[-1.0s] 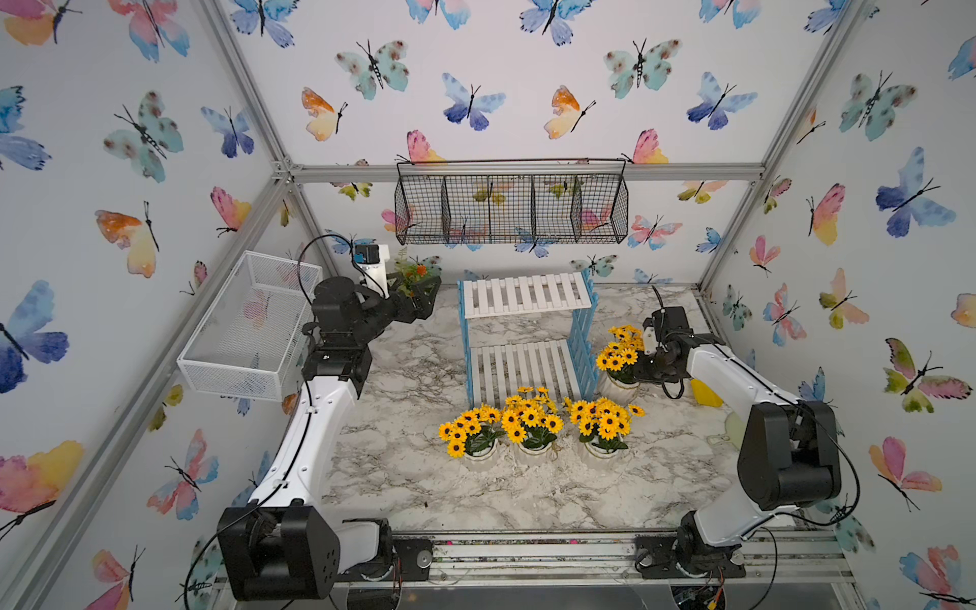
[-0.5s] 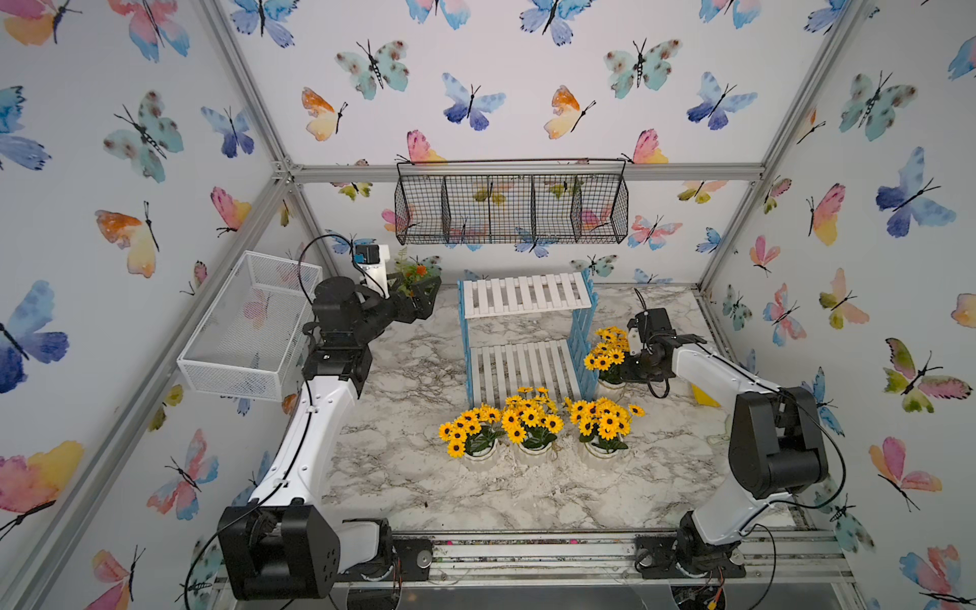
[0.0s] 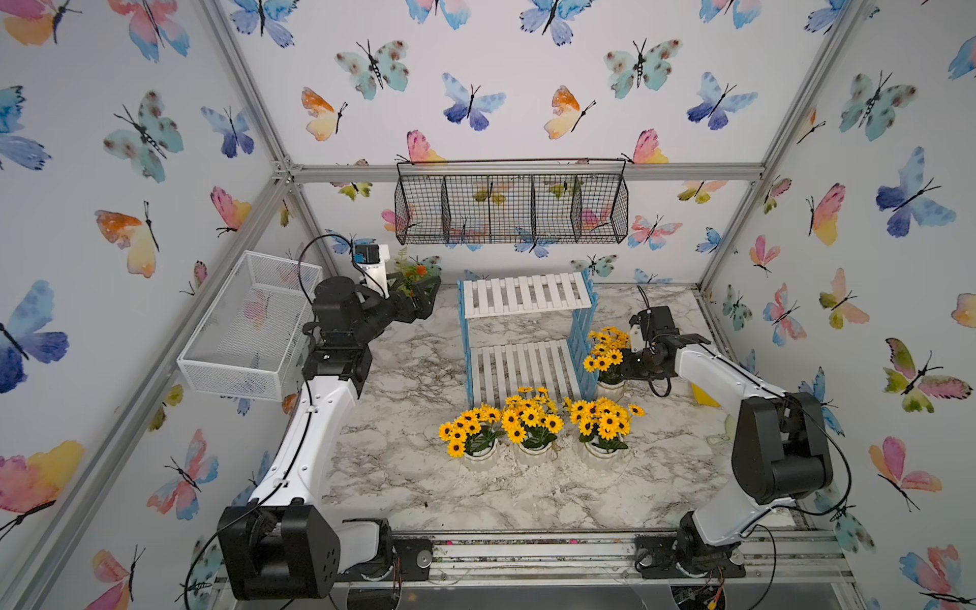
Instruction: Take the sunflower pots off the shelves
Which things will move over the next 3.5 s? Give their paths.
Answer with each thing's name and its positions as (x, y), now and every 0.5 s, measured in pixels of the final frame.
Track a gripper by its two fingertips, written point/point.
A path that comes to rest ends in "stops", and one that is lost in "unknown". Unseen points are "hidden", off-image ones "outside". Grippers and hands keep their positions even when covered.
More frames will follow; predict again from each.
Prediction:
robot's left gripper: (402, 275)/(438, 279) (402, 275)/(438, 279) (399, 274)/(435, 277) (389, 279)/(428, 279) (379, 284)/(419, 280) (361, 337)/(402, 326) (358, 381)/(399, 369) (363, 382)/(404, 373)
robot's right gripper: (619, 367)/(630, 368) (616, 348)/(648, 351) (644, 318)/(681, 326) (642, 349)/(677, 354) (639, 370)/(674, 371) stops

